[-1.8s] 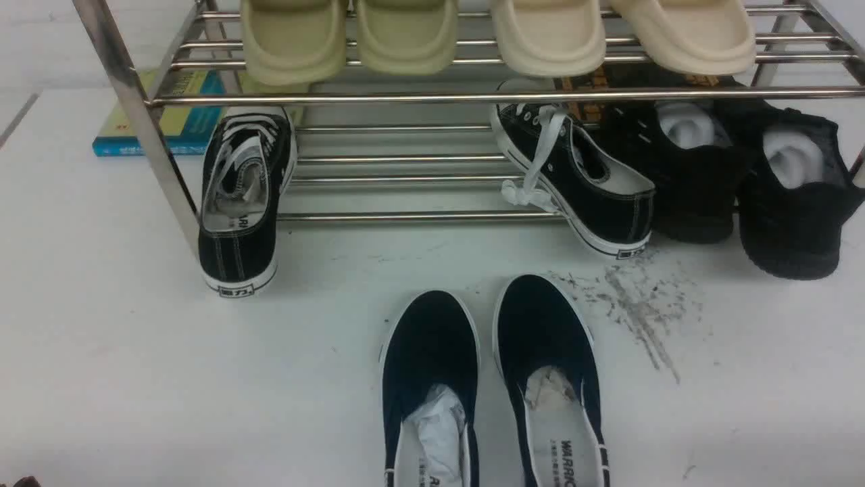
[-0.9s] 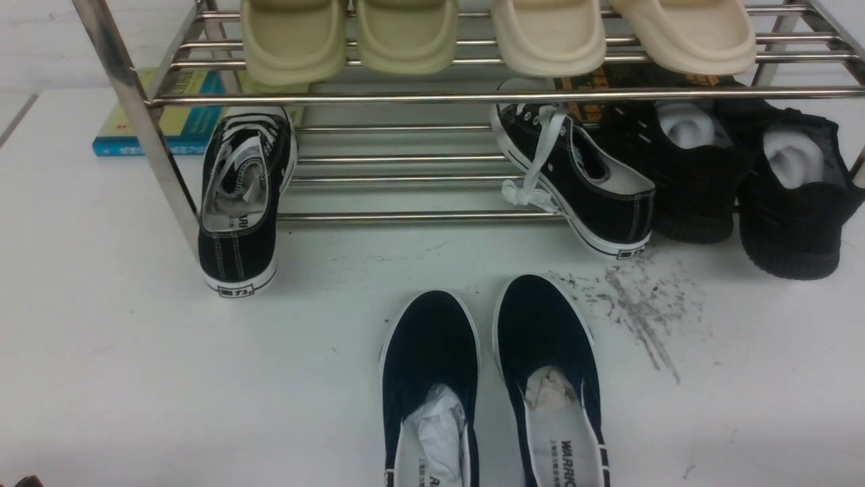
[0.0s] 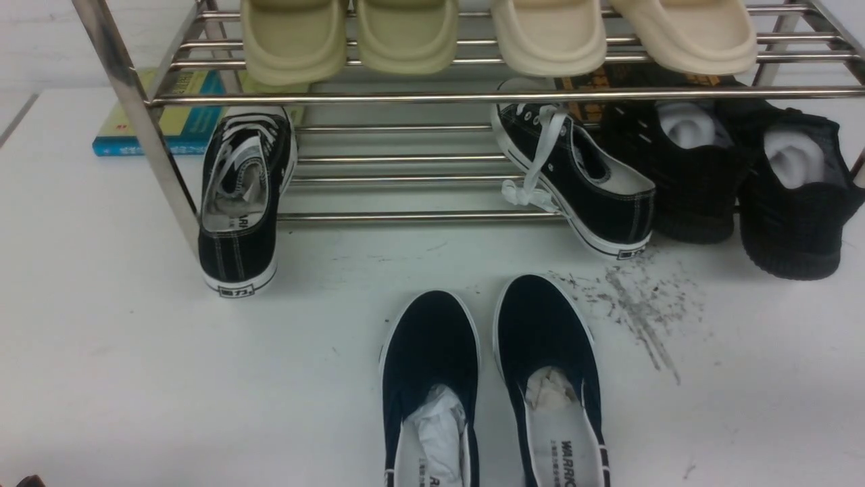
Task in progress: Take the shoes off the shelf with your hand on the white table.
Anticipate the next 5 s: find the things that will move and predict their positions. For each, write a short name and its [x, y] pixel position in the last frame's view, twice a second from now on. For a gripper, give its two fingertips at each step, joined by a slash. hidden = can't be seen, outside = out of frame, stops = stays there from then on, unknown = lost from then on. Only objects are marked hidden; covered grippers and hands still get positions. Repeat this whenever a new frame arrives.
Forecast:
black mesh sneaker: [672, 152] [672, 152] [672, 152] [672, 152] [672, 152] [672, 152] [672, 152] [672, 152] [672, 154] [681, 159] [721, 176]
black mesh sneaker: [784, 181] [784, 181] [784, 181] [784, 181] [784, 181] [784, 181] [784, 181] [784, 181] [784, 181] [793, 185] [804, 224]
robot's right gripper: outside [836, 282]/[838, 282] [688, 187]/[717, 167] [662, 176]/[700, 141] [679, 181]/[714, 153] [727, 180]/[727, 180] [695, 140]/[718, 126] [660, 175]/[710, 138] [665, 193]/[709, 153] [688, 184]/[690, 182] [753, 147]/[756, 145]

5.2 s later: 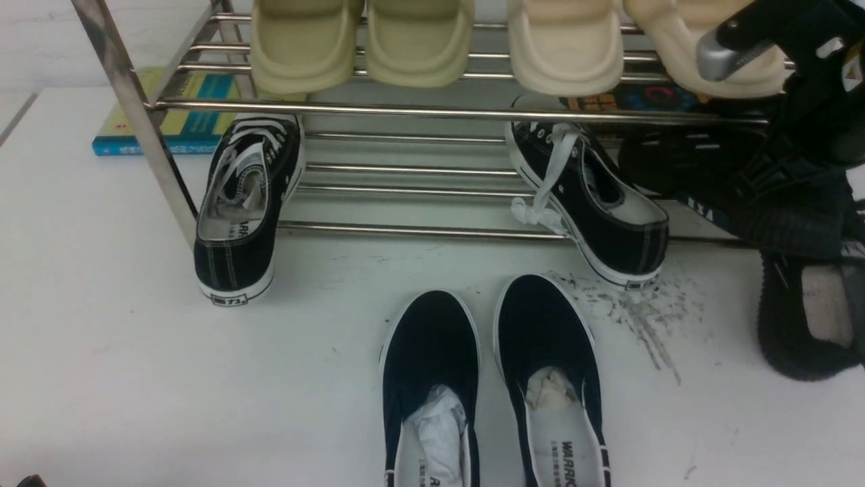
black mesh sneaker: [743, 187] [746, 218] [739, 245] [752, 271] [784, 289] [791, 383] [773, 403] [749, 421] [717, 424] [696, 421] [691, 418]
black mesh sneaker: [807, 249] [812, 272] stops
black canvas sneaker with loose white laces: [589, 195] [597, 211] [596, 211] [591, 215] stops
robot's right gripper: [774, 162]/[777, 161] [766, 204]/[769, 203] [733, 268]/[736, 266] [766, 271]/[769, 270] [812, 250]/[815, 248] [860, 357]/[863, 355] [828, 473]/[831, 471] [744, 411]/[747, 409] [655, 484]/[658, 481] outside outside/[737, 445]

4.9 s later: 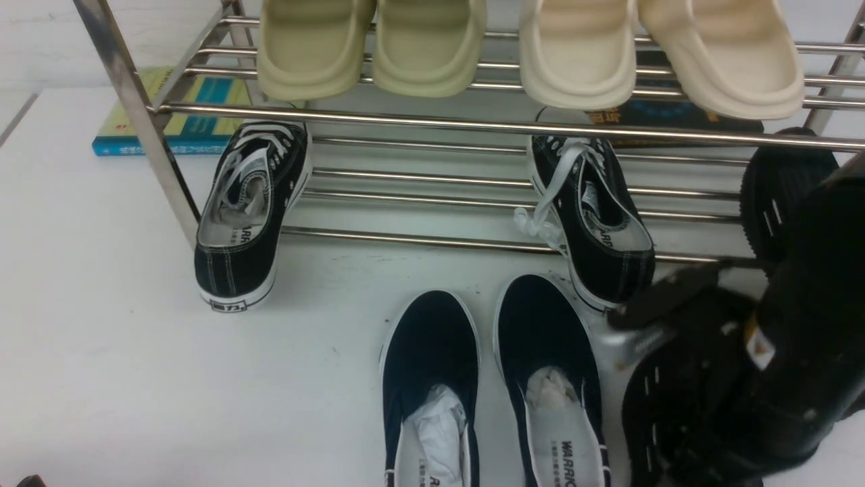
black mesh sneaker: [810, 276] [810, 276] [810, 276] [814, 268] [823, 332] [833, 397] [822, 404] [811, 406] stops
robot's right gripper: outside/[736, 480] [802, 389]/outside [779, 318]/[841, 323] [814, 309]/[817, 309] outside outside outside [788, 474]/[819, 482] [792, 371]/outside [816, 258]/[816, 258] [855, 195]/[855, 195]

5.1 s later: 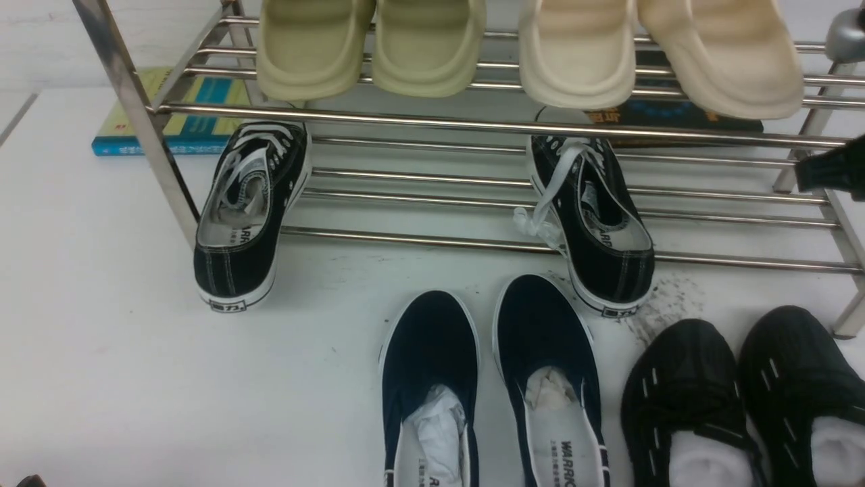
metal shoe rack: [497, 143] [504, 131] [511, 120] stops
black canvas sneaker with loose white laces: [591, 215] [597, 198] [603, 183] stops
robot's right gripper: [856, 186]/[857, 186] [814, 133]/[815, 133] [771, 119]/[772, 118] [780, 108]/[782, 108] outside outside outside outside outside outside outside

